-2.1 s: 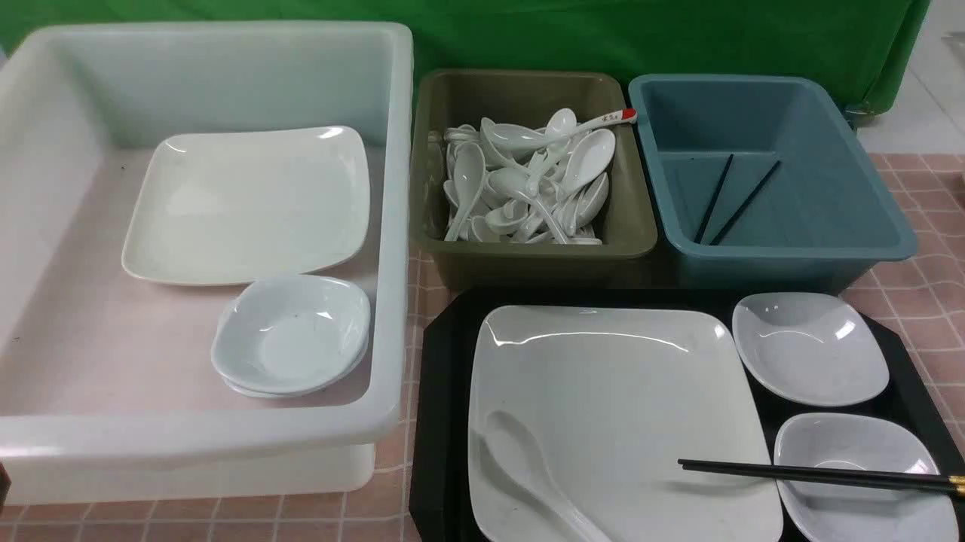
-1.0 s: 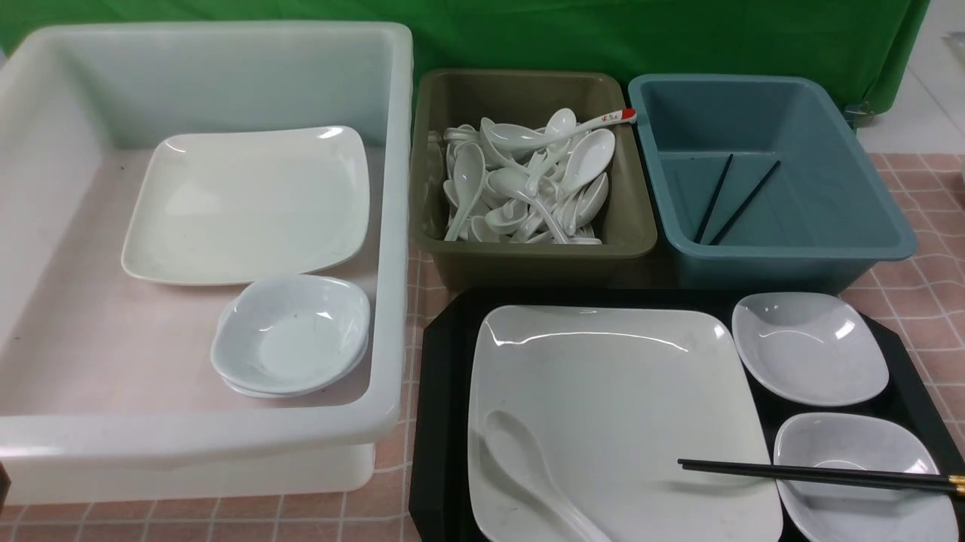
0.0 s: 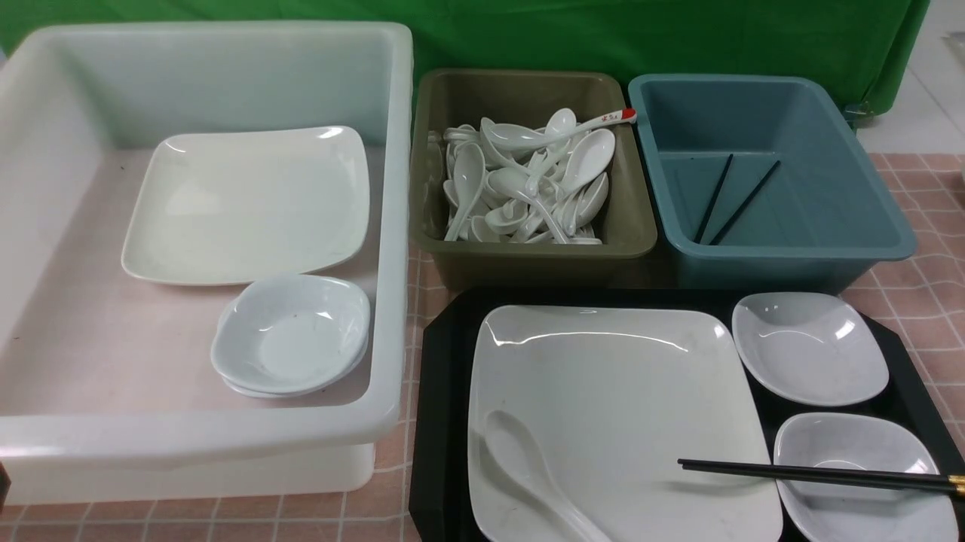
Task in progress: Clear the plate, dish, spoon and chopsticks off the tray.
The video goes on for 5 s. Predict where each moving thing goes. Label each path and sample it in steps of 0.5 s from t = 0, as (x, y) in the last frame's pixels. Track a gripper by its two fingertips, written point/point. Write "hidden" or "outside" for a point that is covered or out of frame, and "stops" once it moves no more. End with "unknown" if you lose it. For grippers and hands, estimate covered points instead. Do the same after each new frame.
pair of black chopsticks: (826, 476) (826, 476) (826, 476) (826, 476) (826, 476) (832, 464) (832, 374) (802, 172) (762, 133) (739, 189) (739, 203)
robot's right gripper: outside outside (939, 504)/outside (879, 530)/(901, 473) (847, 496)/(849, 432) (829, 482)/(830, 461) (834, 443)/(840, 427) (775, 75)/(793, 75) (747, 117)/(766, 123) (778, 144)/(791, 145) outside

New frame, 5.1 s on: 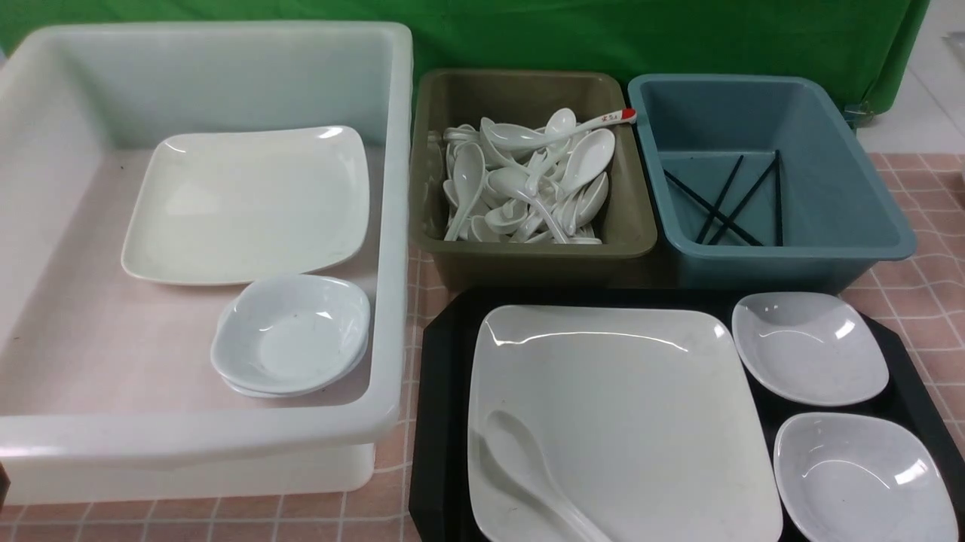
white soup spoon: (535, 476) (535, 476) (535, 476) (535, 476) hidden hidden hidden hidden (555, 107) (510, 184) (508, 188)
robot's left gripper: outside outside (10, 261)/(12, 260) (417, 437)/(421, 439) (539, 539)/outside (579, 483)/outside (592, 494)/(589, 534) (635, 302)/(638, 307) (558, 13)/(564, 15) (537, 84)/(577, 90) (462, 61)/(463, 62)

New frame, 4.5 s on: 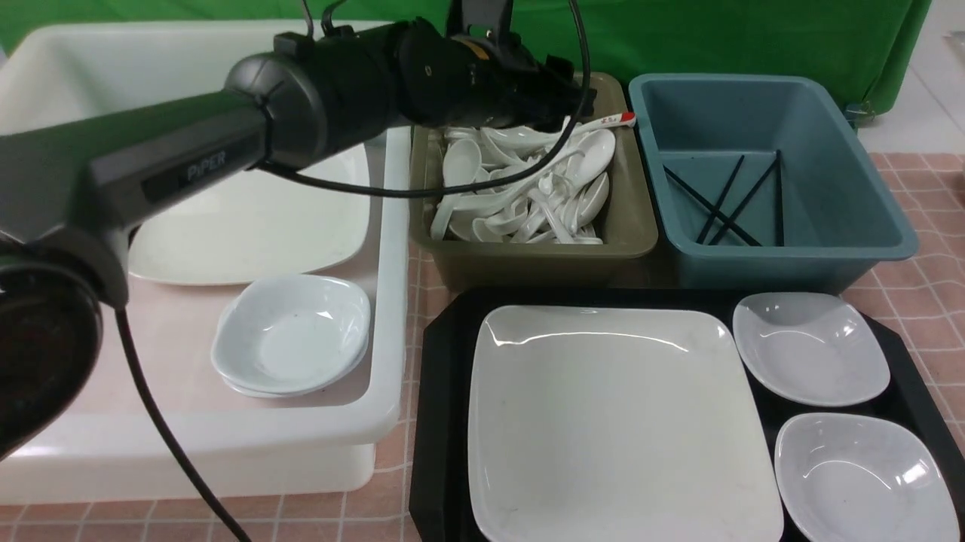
small white dish: (866, 483) (866, 483) (866, 483) (868, 478) (873, 466) (854, 447) (503, 324) (227, 247) (241, 292) (283, 324) (285, 325)
robot's left gripper: (538, 92)/(578, 97) (452, 59)/(452, 59) (293, 240)/(294, 240) (317, 276)/(318, 277) (322, 278)/(323, 278) (312, 271)/(312, 271) (78, 100)/(79, 100) outside outside stops
robot's right gripper: outside outside outside outside/(854, 516) outside/(853, 521) (840, 480)/(846, 471) (564, 320)/(569, 310) (208, 281)/(214, 270) (259, 335)/(263, 322) (283, 357)/(292, 310) (375, 213)/(382, 194)

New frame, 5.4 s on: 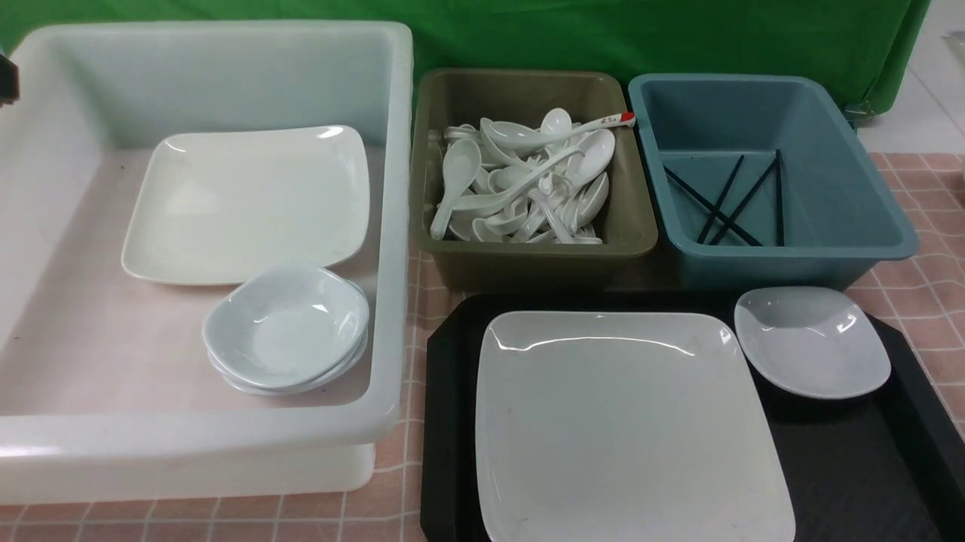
small white dish: (813, 343) (813, 343) (813, 343) (813, 343) (832, 349) (531, 231) (412, 243) (340, 286) (282, 321) stops
robot's left gripper: outside/(1, 83) (14, 73)/(17, 71) (14, 72)/(18, 71) (15, 71)/(18, 70) (15, 71)/(18, 70) (15, 71)/(18, 70) (12, 65)/(16, 64) (9, 67)/(12, 66) (7, 64)/(10, 62) (8, 62)/(12, 60) (225, 104)/(228, 103)
robot's right gripper: outside (955, 468)/(959, 467) (818, 401)/(849, 357) (804, 427)/(821, 381) (811, 385)/(814, 376) (600, 255)/(605, 245) (231, 278)/(236, 269) (276, 312)/(284, 292) (254, 313)/(267, 275) (541, 112)/(544, 107) outside

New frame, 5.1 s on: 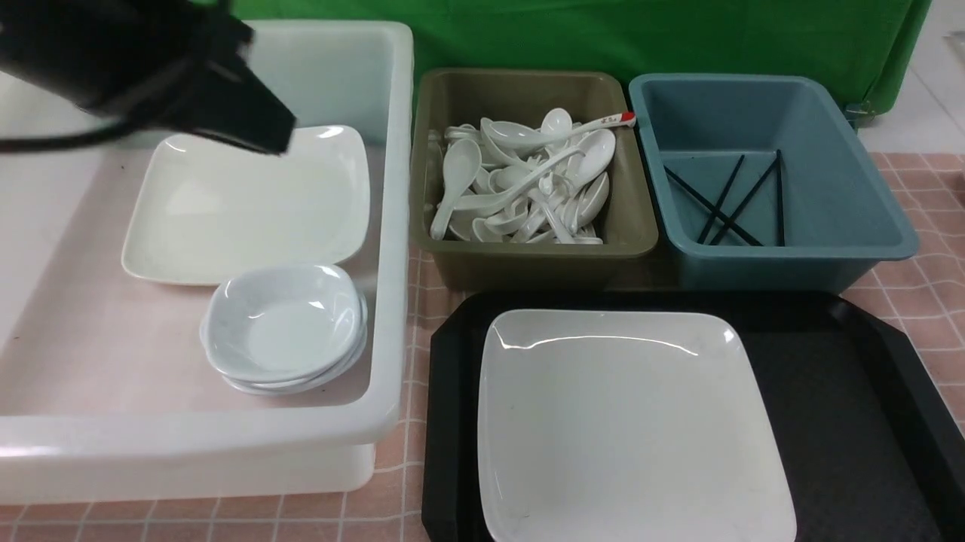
robot's left gripper: (273, 131)/(276, 131) (460, 486)/(471, 508) (508, 520)/outside outside outside outside outside outside outside (547, 513)/(552, 516) (493, 540)/outside

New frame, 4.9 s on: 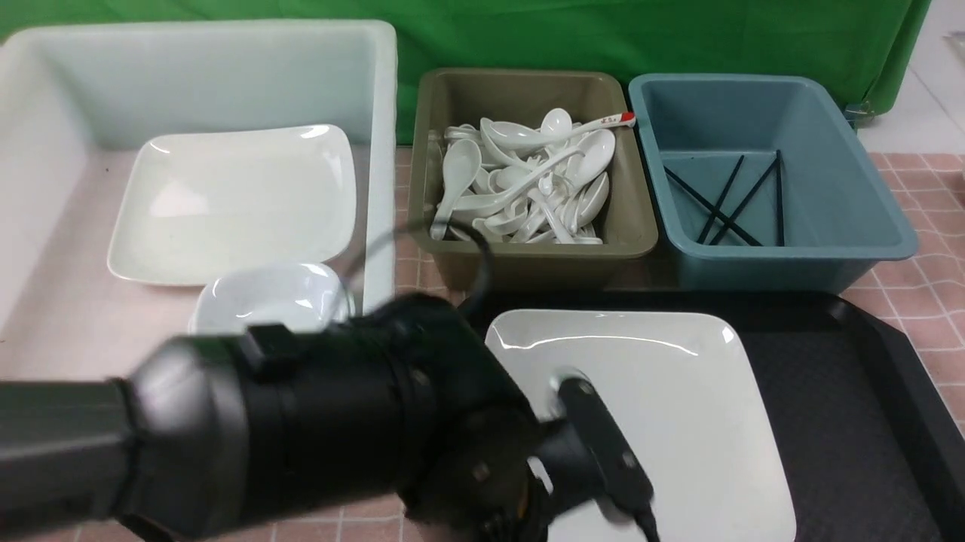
large white square plate: (630, 435) (630, 430) (630, 423) (630, 423) (630, 423) (631, 423) (633, 422) (656, 411) (683, 422) (620, 338) (460, 155)
robot's left gripper: outside (529, 522)/outside outside (634, 518)/outside outside outside outside/(597, 522) (601, 527)/(634, 496) (627, 504)/(634, 497) (602, 507)/(610, 504) (223, 214)/(231, 208)

